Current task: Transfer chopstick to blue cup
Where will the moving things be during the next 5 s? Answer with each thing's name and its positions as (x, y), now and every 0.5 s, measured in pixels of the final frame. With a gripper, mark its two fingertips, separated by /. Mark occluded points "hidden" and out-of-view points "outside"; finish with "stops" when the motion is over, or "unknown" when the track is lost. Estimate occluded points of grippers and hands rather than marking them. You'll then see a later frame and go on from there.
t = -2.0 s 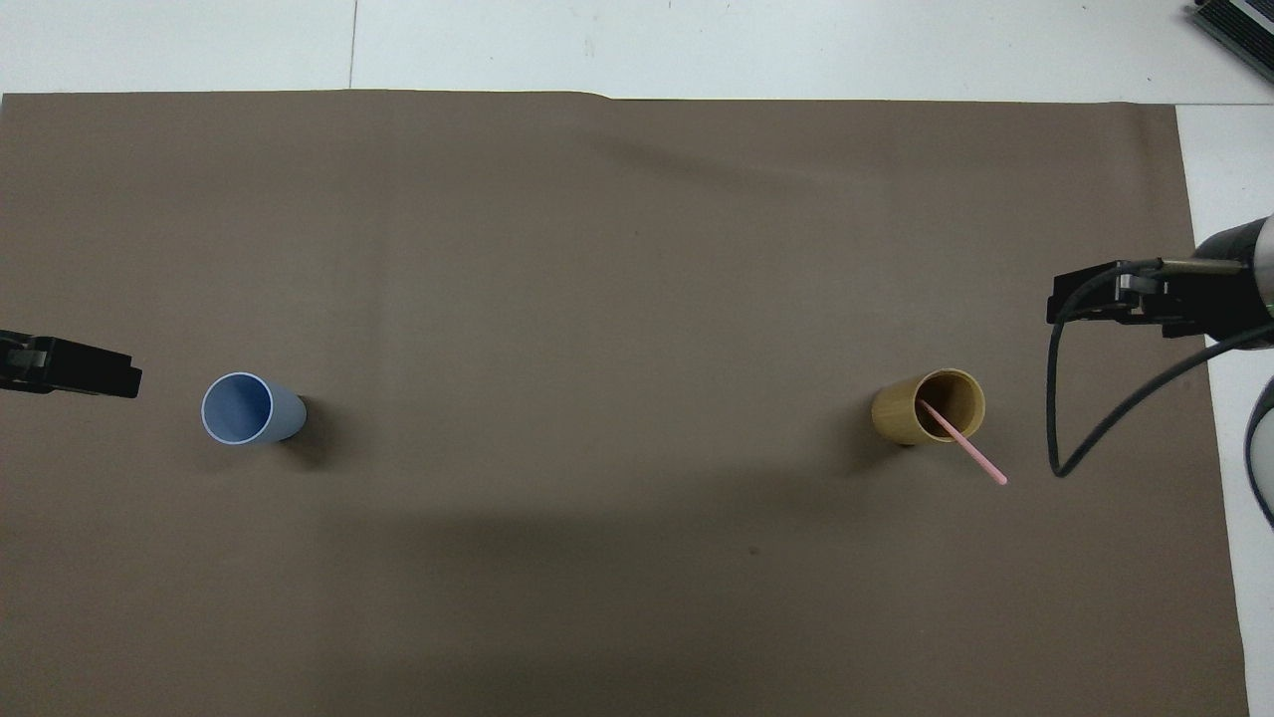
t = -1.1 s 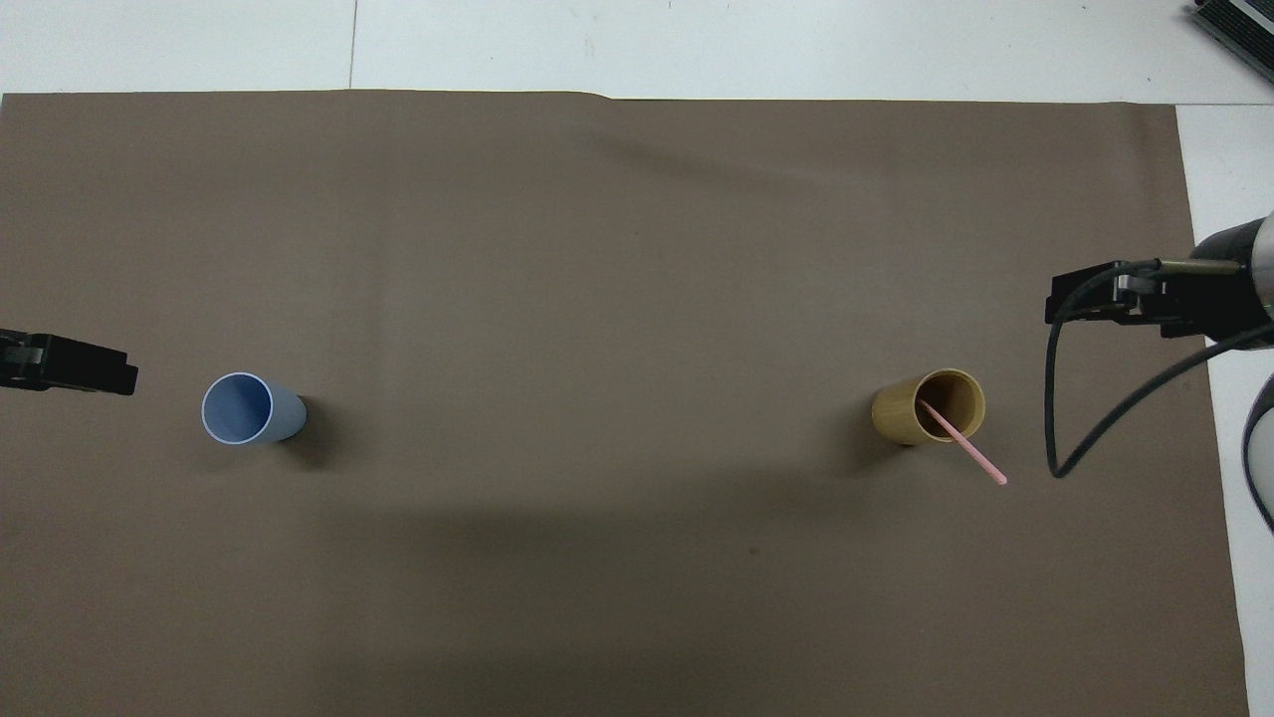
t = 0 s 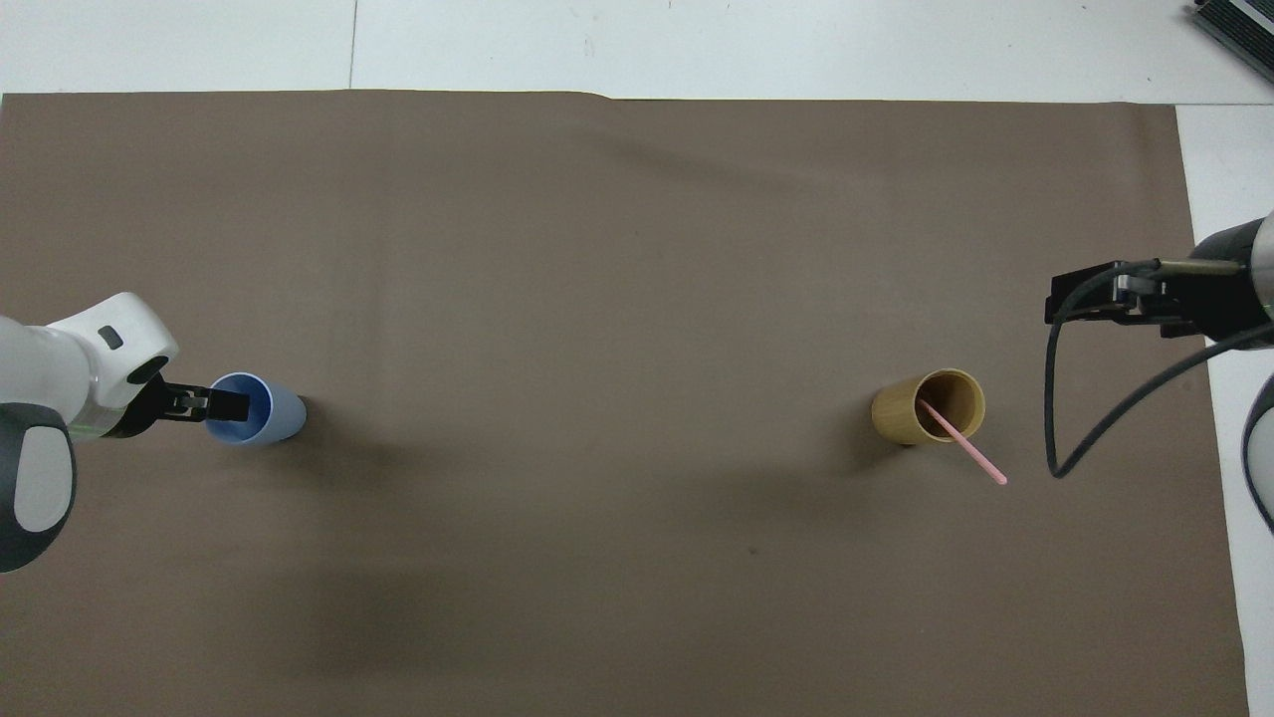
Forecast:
blue cup: (251, 410) (251, 410) (251, 410) (289, 395) (480, 417) (535, 430) stops
pink chopstick: (959, 438) (959, 438) (959, 438) (959, 438) (959, 438) (959, 438) (959, 438) (959, 438) (959, 438) (967, 436) (999, 428)
robot's left gripper: (238, 407)/(157, 403) (248, 405)/(172, 401) (223, 404)/(210, 403) (251, 388)/(247, 388) (450, 410)/(446, 410) (506, 428)/(502, 428) (511, 427)/(498, 427) (538, 416)/(462, 417) (432, 391)/(329, 386) (193, 365)/(88, 347) (171, 371)/(65, 354)
robot's right gripper: (1163, 323)/(1053, 311) (1163, 323)/(1053, 311) (1163, 323)/(1053, 311) (1161, 323)/(1051, 311) (1157, 322)/(1048, 311) (1111, 342)/(1011, 333) (1070, 391)/(977, 383) (1027, 437)/(938, 435) (1016, 463)/(944, 463) (983, 460)/(974, 460) (1029, 455)/(1020, 455)

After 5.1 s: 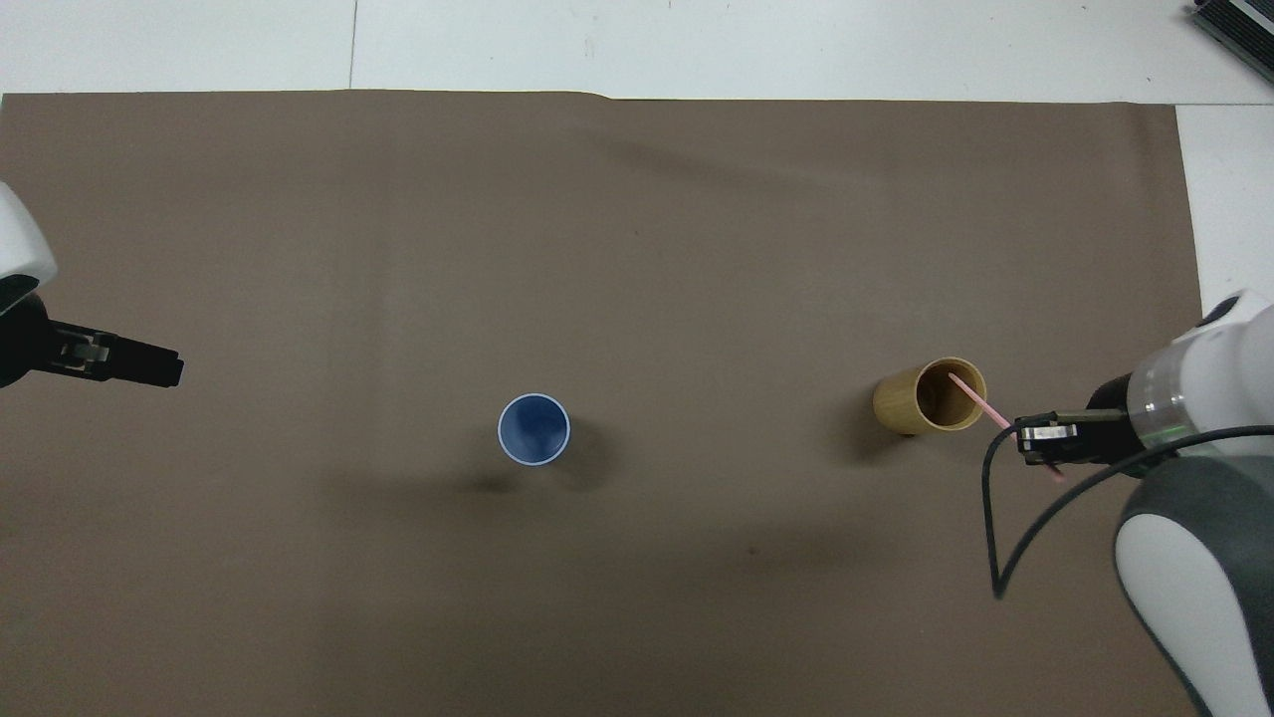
pink chopstick: (1005, 426) (1011, 452) (868, 454) (690, 477) (526, 475) (508, 464) (524, 468) stops
robot's left gripper: (170, 370)/(63, 352) (141, 368)/(32, 353) (107, 371)/outside (108, 372)/outside (115, 377)/(5, 368) (116, 385)/(6, 379) (116, 397)/(5, 393) stops
robot's right gripper: (1042, 455)/(1034, 455) (1064, 484)/(1055, 483) (907, 488)/(899, 486) (710, 532)/(702, 528) (519, 508)/(511, 503) (497, 495)/(489, 490) (520, 502)/(513, 497) (528, 490)/(518, 483) (589, 460)/(525, 412) (785, 322)/(709, 270) (1036, 288)/(940, 251)

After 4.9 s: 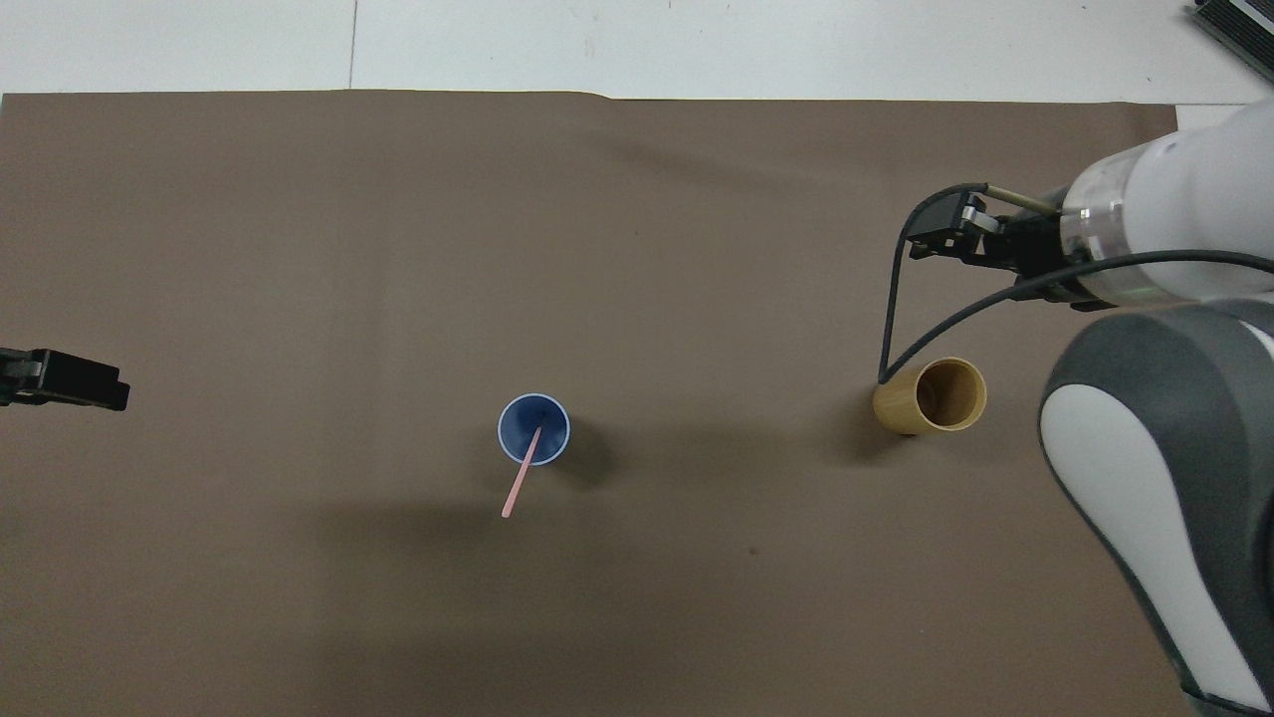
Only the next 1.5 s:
robot's right gripper: (1012, 286)/(918, 248) (1145, 323)/(1034, 298) (1185, 335)/(1071, 320) (1172, 338)/(1059, 325)

